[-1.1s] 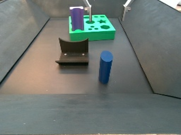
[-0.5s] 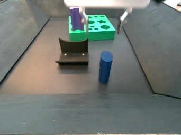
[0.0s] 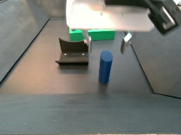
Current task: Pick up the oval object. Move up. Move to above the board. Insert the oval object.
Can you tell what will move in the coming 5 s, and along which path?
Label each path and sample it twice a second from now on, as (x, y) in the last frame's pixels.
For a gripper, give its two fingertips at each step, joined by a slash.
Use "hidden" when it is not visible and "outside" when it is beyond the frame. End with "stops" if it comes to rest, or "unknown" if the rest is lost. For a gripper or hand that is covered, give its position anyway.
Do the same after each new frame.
blue oval peg: (105, 67) (105, 66) (105, 65) (105, 63) (106, 60) (103, 46) (94, 30) (79, 11) hidden hidden hidden
gripper: (92, 52)/(120, 53) (93, 65)/(119, 66) (99, 66)/(111, 66) (100, 61)/(111, 62) (100, 59)/(112, 60) (101, 47)/(113, 47) (86, 28)/(101, 29) outside outside outside outside

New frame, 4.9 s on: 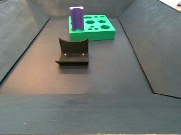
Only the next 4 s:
blue oval peg: hidden hidden hidden hidden hidden hidden (90, 2) (90, 5) (90, 7)
gripper: outside outside outside outside outside outside outside (87, 2)/(91, 3) (88, 5)/(90, 7)

